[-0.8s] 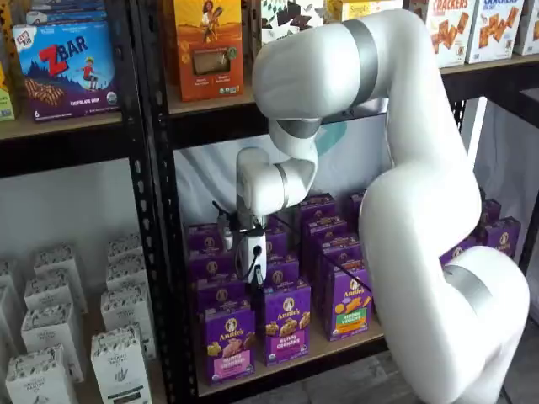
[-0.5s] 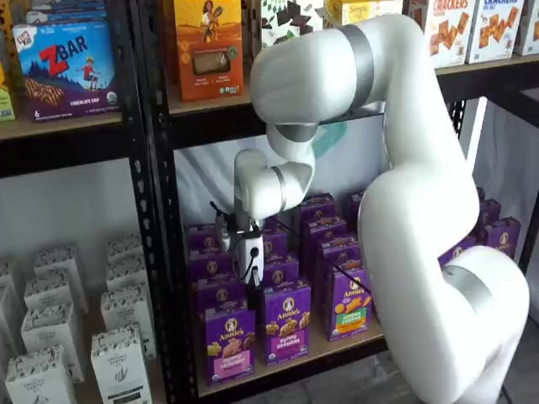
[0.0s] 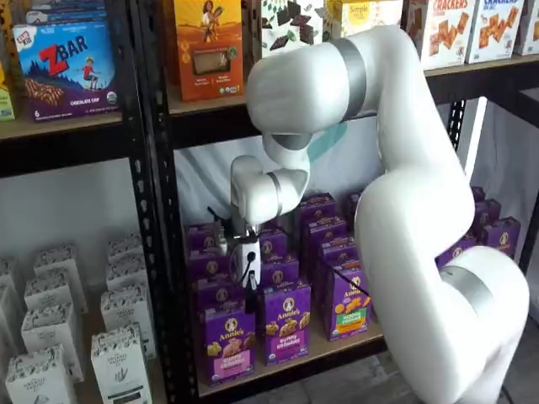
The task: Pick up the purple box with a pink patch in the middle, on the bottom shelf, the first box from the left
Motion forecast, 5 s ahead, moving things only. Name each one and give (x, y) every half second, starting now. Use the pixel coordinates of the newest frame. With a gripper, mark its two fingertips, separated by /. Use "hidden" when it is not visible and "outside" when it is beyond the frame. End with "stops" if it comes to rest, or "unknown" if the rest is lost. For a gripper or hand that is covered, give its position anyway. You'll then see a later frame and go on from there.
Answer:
white gripper with black fingers: (250, 313)/(243, 294) (249, 319)/(242, 300) (248, 325)/(240, 305) (246, 330)/(239, 310) (245, 332)/(238, 312) (244, 334)/(237, 314) (243, 335)/(237, 318) (243, 336)/(239, 322) (243, 334)/(239, 324) (243, 333)/(240, 323) (246, 329)/(243, 319)

